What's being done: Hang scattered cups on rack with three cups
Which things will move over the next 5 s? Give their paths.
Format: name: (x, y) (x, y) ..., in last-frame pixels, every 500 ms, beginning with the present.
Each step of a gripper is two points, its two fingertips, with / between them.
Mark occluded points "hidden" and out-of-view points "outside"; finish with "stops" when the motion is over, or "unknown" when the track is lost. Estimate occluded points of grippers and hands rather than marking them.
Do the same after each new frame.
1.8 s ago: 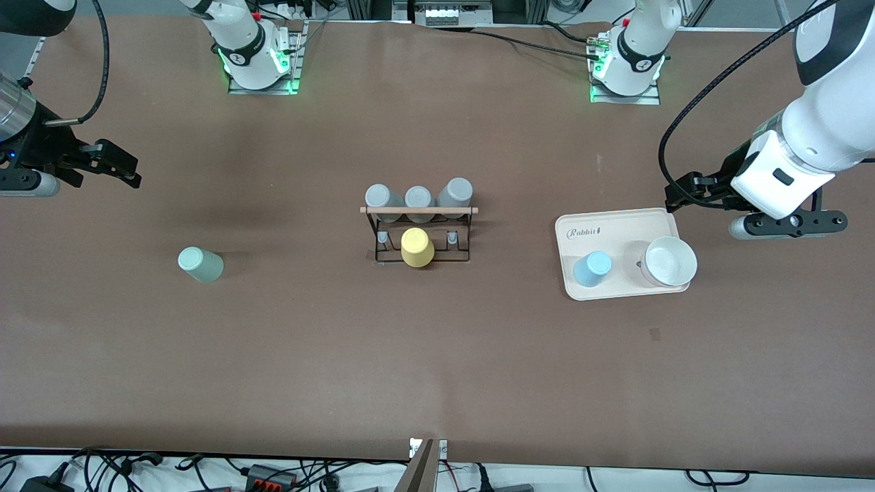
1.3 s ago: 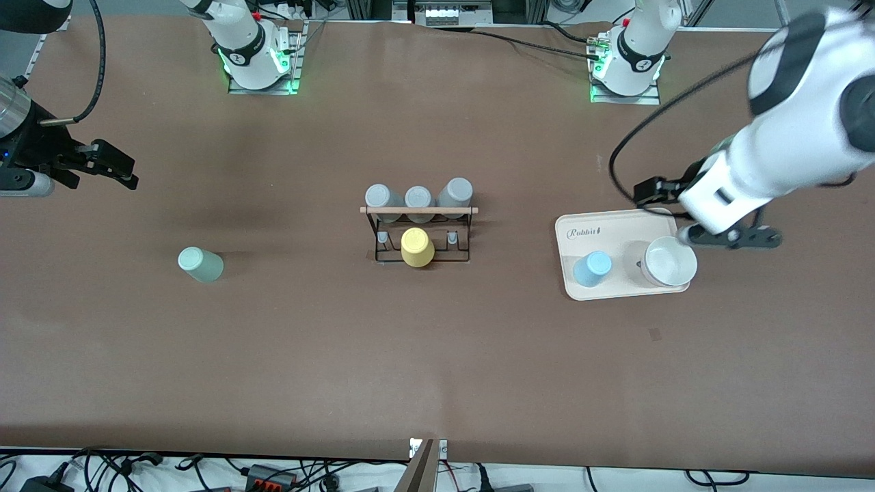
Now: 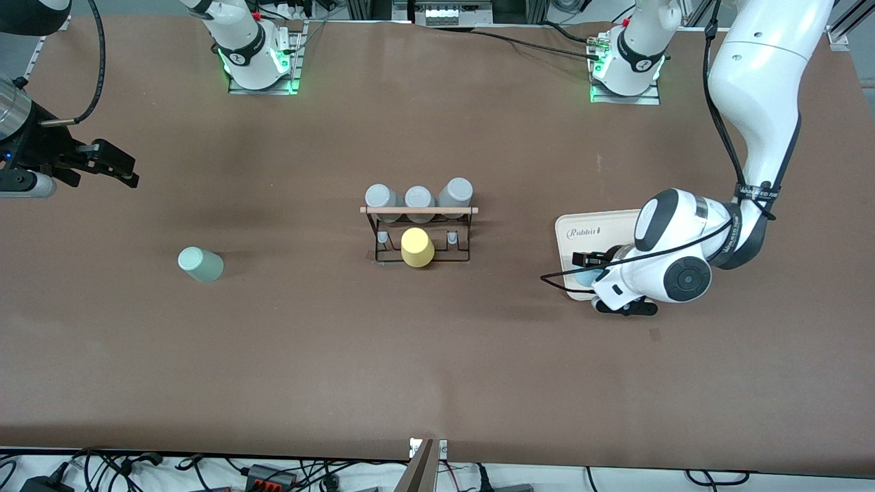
light blue cup: (592, 268) (592, 268) (592, 268) (583, 267) hidden hidden hidden hidden hidden (451, 247) (451, 247)
pale green cup: (201, 264) (201, 264) (201, 264) (201, 264) (201, 264) (201, 264) (201, 264) (201, 264) (201, 264) (201, 264) (236, 261)
robot's left gripper: (579, 257)/(616, 259) (577, 260)/(613, 262) (582, 263)/(607, 266) (576, 260)/(602, 264) (505, 234)/(534, 240) (458, 228)/(488, 230) (447, 226)/(476, 228) (440, 232)/(469, 235) (483, 271)/(528, 271) (601, 278)/(651, 266) (640, 223)/(692, 217)
robot's right gripper: (80, 182)/(134, 183) (74, 182)/(130, 183) (79, 183)/(133, 184) (79, 183)/(134, 184) (79, 185)/(134, 186) (82, 186)/(136, 187) (107, 216)/(154, 218) (150, 250)/(190, 249) (168, 260)/(205, 258) (176, 261)/(206, 259) (173, 263)/(199, 261)

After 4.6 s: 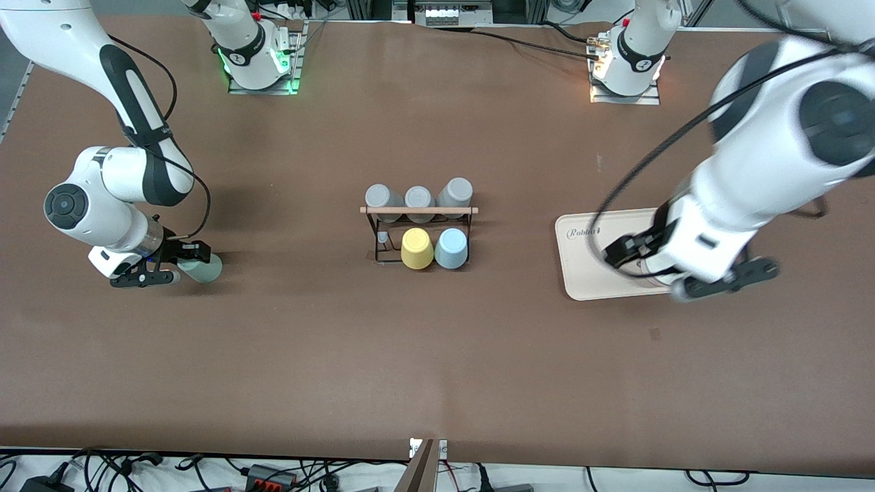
pale green cup: (201, 264) (245, 260) (289, 257) (338, 254) (371, 249) (381, 247) stops
robot's left gripper: (616, 260)/(666, 247) (631, 220)/(682, 215) (628, 193)/(677, 190) (651, 201)/(702, 196) (656, 191)/(708, 185) (659, 184)/(712, 181) stops
robot's right gripper: (178, 261)/(205, 259) (174, 264)/(201, 261) (242, 251)/(271, 252) (324, 243)/(352, 247) (350, 234)/(378, 241) (361, 238)/(388, 244) (369, 241)/(395, 246) (354, 247)/(394, 254) (269, 246)/(315, 256) (149, 231)/(200, 242) (78, 205)/(132, 214)

